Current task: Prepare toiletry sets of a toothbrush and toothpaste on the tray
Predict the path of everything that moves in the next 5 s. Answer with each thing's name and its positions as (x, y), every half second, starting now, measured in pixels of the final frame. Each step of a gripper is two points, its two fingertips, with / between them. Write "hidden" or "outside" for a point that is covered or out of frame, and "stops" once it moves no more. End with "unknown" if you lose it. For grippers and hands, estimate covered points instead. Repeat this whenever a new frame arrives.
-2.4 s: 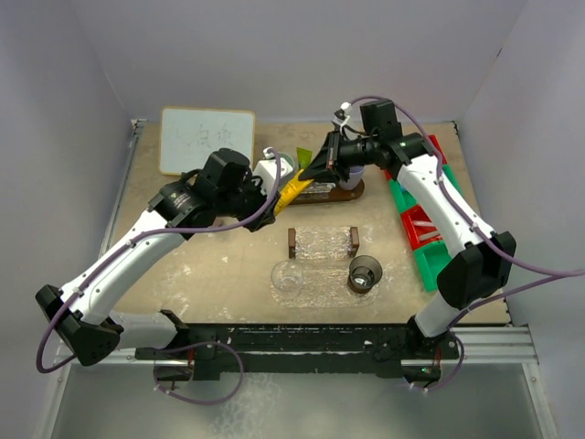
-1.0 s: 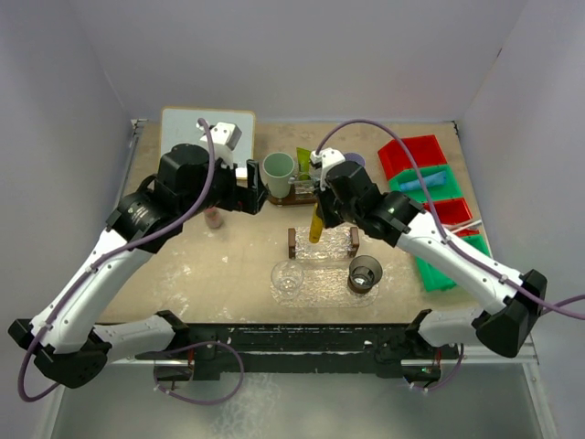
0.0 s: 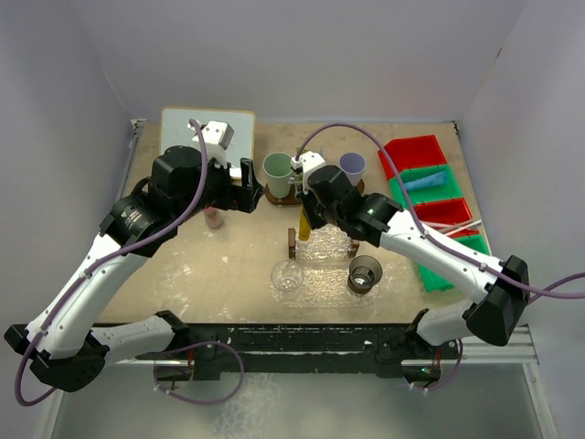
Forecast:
robot's left gripper: (228, 179)/(263, 188) (227, 179)/(262, 188) (227, 179)/(263, 188) (227, 179)/(262, 188) (227, 180)/(262, 188) (225, 180)/(260, 187) (221, 163)/(257, 168) (223, 147)/(259, 153) (220, 142)/(255, 150) (222, 144)/(256, 151) (218, 154)/(253, 160)
robot's right gripper: (305, 211)/(305, 211) (308, 219)/(308, 219) (307, 220)/(307, 220) (307, 222)/(308, 222) (311, 221)/(329, 213) (383, 180)/(403, 184) (414, 179)/(423, 188) (413, 184)/(419, 193) (412, 182)/(418, 193) stops

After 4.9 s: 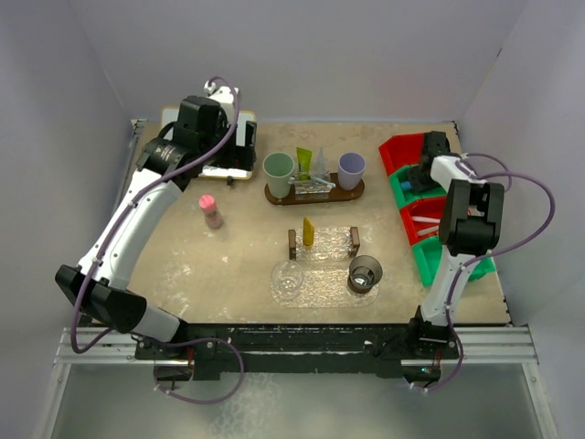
blue toothpaste tube: (423, 182) (405, 173) (371, 156) (328, 168) (317, 169) (317, 169) (316, 168) (319, 186) (331, 201) (344, 214) (350, 227)
robot's left gripper: (220, 151)/(255, 157) (219, 159)/(254, 164) (253, 181)/(280, 181) (292, 189)/(315, 192) (285, 191)/(308, 196) (294, 191)/(310, 194) (301, 193)/(307, 195) (299, 213)/(302, 217) (301, 221)/(303, 225) (266, 201)/(288, 209) (245, 191)/(276, 197)
robot's right gripper: (410, 183)/(413, 190) (425, 164)/(427, 171) (373, 158)/(378, 163) (306, 185)/(311, 190) (303, 181)/(308, 186) (301, 182)/(306, 187) (295, 177)/(317, 188) (338, 181)/(354, 173) (330, 178)/(330, 178) (365, 197)/(366, 197) (353, 214)/(353, 213)

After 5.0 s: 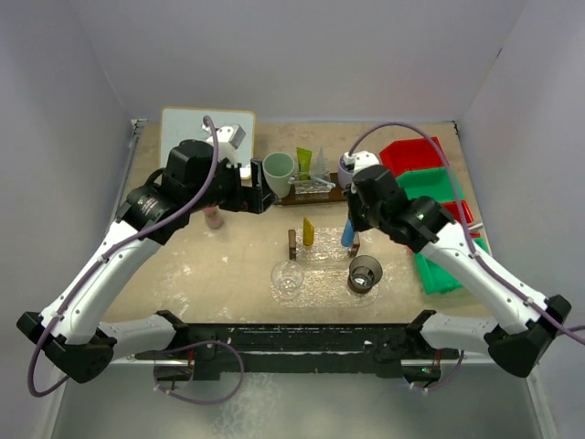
blue toothpaste tube: (350, 228) (340, 229) (330, 230) (324, 233) stops
robot's left gripper: (244, 191)/(276, 197) (237, 190)/(270, 195) (236, 189)/(270, 194) (238, 190)/(271, 194) (237, 188)/(270, 192) (227, 177)/(260, 179) (221, 171)/(254, 171) (227, 175)/(260, 175) (226, 170)/(258, 169) stops
robot's right gripper: (351, 214)/(352, 214) (330, 215)/(331, 215) (328, 219)/(328, 219) (327, 223)/(327, 223) (330, 224)/(354, 218) (405, 192)/(425, 201) (446, 214)/(452, 222) (464, 219)/(468, 224) (462, 221)/(466, 225) (461, 224)/(464, 229) (463, 226)/(464, 227)

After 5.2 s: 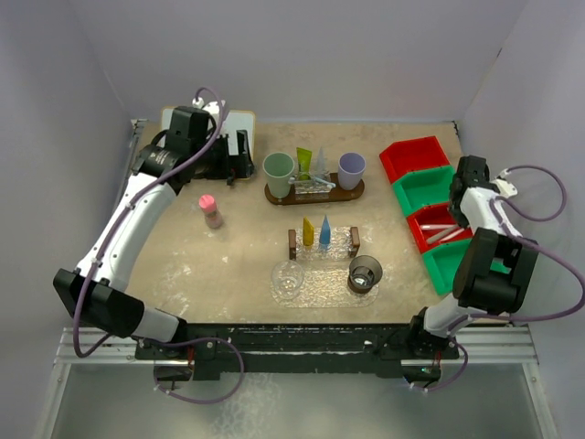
grey toothbrush: (452, 230) (439, 198) (375, 210) (296, 244) (277, 256) (281, 262) (274, 272) stops
robot's left gripper: (222, 170)/(254, 170) (211, 165)/(244, 167) (216, 170)/(247, 171) (215, 171)/(246, 170) (209, 171)/(241, 171) (209, 171)/(241, 171) (210, 169)/(242, 169) (205, 167)/(239, 168) (208, 166)/(242, 168) (216, 166)/(249, 169) (218, 163)/(250, 167)
robot's right gripper: (463, 223)/(464, 224) (457, 195)/(458, 196) (369, 179)/(370, 178) (282, 244)/(282, 242) (273, 252)/(273, 251) (277, 258)/(277, 257) (293, 241)/(306, 223) (391, 183)/(414, 185) (443, 207)/(451, 216) (459, 224)/(465, 228) (458, 228)/(462, 231)

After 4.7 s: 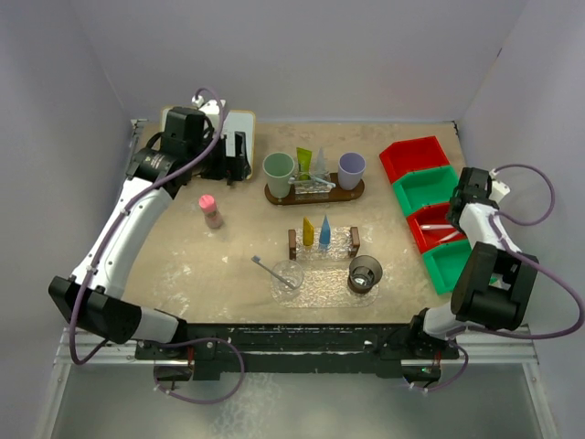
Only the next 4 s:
white toothbrush: (463, 230) (462, 229) (459, 223) (429, 189) (374, 227) (366, 253) (365, 256) (364, 259) (364, 261)
robot's left gripper: (217, 166)/(250, 170) (217, 162)/(250, 166) (214, 161)/(247, 165) (215, 170)/(246, 172) (222, 175)/(252, 174) (226, 178)/(254, 176) (227, 178)/(255, 175) (222, 171)/(251, 167) (202, 126)/(235, 123)
robot's right gripper: (458, 225)/(463, 230) (459, 229)/(462, 231) (468, 212)/(469, 213) (430, 180)/(431, 180) (366, 223)/(367, 222) (360, 251)/(361, 250) (359, 255)/(368, 250) (392, 219)/(425, 220) (470, 188)/(516, 202)

